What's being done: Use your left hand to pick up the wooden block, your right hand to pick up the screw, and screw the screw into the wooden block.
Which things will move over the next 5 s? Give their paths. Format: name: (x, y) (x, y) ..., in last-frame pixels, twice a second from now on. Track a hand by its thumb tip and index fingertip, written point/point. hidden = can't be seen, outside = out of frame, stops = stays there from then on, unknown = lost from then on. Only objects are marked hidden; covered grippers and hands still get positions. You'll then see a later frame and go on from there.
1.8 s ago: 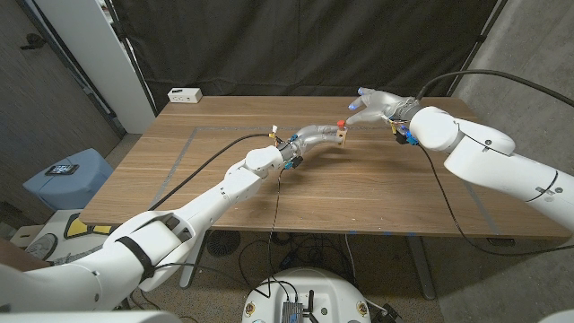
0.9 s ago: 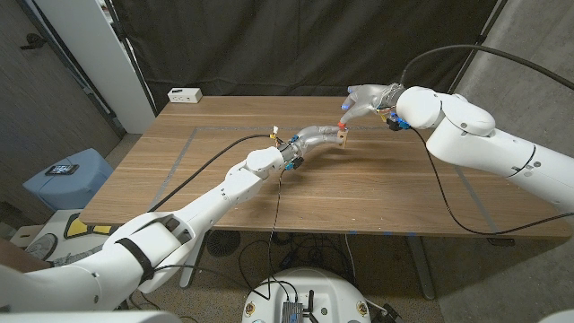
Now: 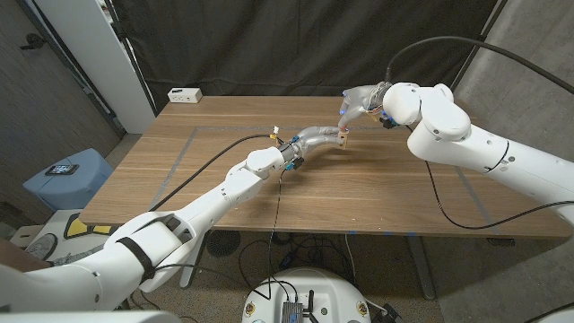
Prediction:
right hand: (339, 126)/(342, 113) (340, 128)/(342, 117) (342, 131)/(343, 119) (343, 133)/(343, 122) (345, 133)/(345, 123) (345, 133)/(346, 124) (345, 134)/(346, 125) (345, 135)/(347, 126) (344, 135)/(348, 129) (344, 135)/(349, 132) (344, 135)/(350, 134)

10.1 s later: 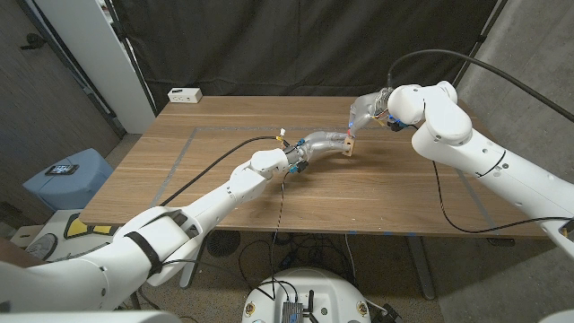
right hand: (352, 135)/(351, 125) (352, 135)/(352, 127) (353, 136)/(352, 127) (353, 136)/(354, 129) (353, 136)/(354, 131) (351, 136)/(355, 135) stops

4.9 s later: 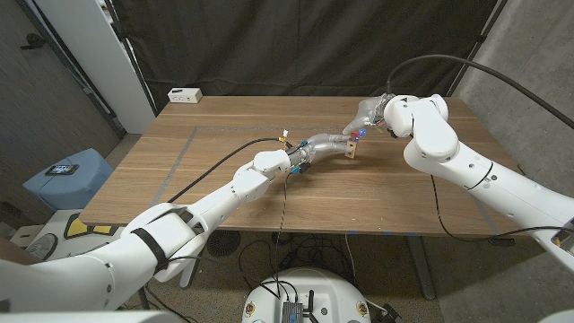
right hand: (343, 134)/(356, 139) (345, 133)/(356, 139) (348, 134)/(356, 139) (350, 136)/(357, 139) (352, 136)/(357, 139) (354, 137)/(358, 139) stops

